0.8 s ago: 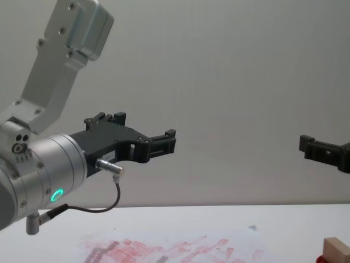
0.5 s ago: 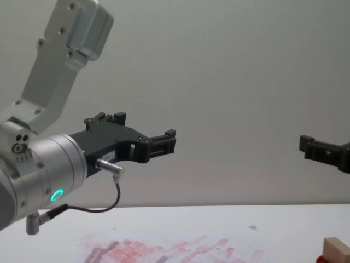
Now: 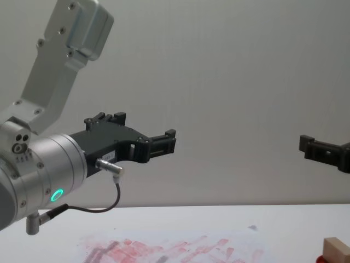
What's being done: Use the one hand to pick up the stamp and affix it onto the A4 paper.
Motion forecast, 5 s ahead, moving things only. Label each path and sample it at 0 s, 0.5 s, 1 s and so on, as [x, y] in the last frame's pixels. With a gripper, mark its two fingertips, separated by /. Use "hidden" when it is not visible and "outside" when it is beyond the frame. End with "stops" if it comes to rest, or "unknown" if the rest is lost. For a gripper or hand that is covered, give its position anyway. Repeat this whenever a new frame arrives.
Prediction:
wooden block stamp: [338, 254] [338, 254] [338, 254] [338, 254] [338, 254] [338, 254] [338, 254] [338, 254] [338, 254] [341, 253] [337, 245]
robot's right gripper: [303, 146]/outside [303, 146]/outside [304, 147]/outside [343, 166]/outside outside [347, 225]/outside [329, 249]/outside [323, 254]/outside [325, 254]/outside [336, 251]/[348, 248] [333, 242]/[343, 239]

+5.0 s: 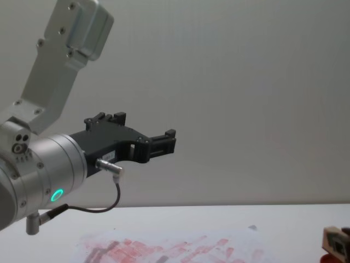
wooden block stamp: [337, 245] [301, 227] [268, 218] [247, 250] [236, 262] [257, 241] [292, 207] [332, 212] [349, 235] [349, 247] [348, 250]
white paper with red marks: [171, 253] [171, 253] [171, 253] [167, 254] [164, 254] stops
robot's right gripper: [333, 242]/[343, 239] [301, 204]/[311, 200] [260, 214]/[269, 210] outside/[246, 259] outside [233, 233]/[241, 227] [276, 184]/[284, 180] [334, 207]/[344, 204] outside [343, 245]/outside [329, 250]/outside

